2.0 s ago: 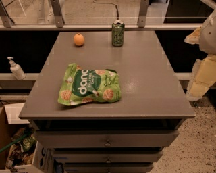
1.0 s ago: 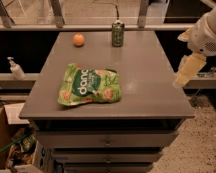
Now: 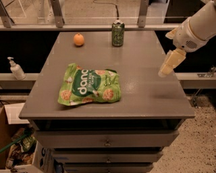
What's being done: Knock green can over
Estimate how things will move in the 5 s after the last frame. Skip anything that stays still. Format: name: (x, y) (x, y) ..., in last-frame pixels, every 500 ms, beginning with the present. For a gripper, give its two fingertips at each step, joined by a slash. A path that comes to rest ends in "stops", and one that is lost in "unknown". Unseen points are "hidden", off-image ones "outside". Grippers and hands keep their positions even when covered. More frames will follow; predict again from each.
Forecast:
robot gripper: (161, 75)/(166, 36) (158, 73)/(165, 35) (150, 67)/(159, 31) (140, 59)/(152, 29) (131, 52)/(146, 26) (123, 45)/(139, 24) (116, 43)/(134, 25) (112, 43)/(127, 27) (108, 41)/(122, 26) (113, 38)/(117, 31) (117, 37)/(119, 31)

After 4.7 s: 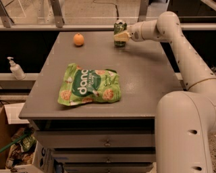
green soda can: (120, 33) (123, 31) (126, 32) (129, 36) (131, 44) (132, 50) (132, 54) (132, 57) (130, 56) (128, 56) (126, 54)
robot gripper: (114, 38)/(118, 32) (118, 37)/(120, 30) (122, 39)/(123, 32) (127, 45)/(127, 36) (131, 53)/(129, 42) (134, 59)/(130, 47) (136, 62)/(129, 50) (135, 64)/(128, 52) (136, 65)/(125, 47) (140, 66)/(121, 41) (143, 66)/(123, 36)

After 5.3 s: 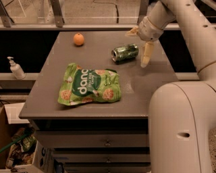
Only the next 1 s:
robot gripper: (143, 66)/(126, 35) (144, 61)/(136, 29) (146, 54)/(149, 23)

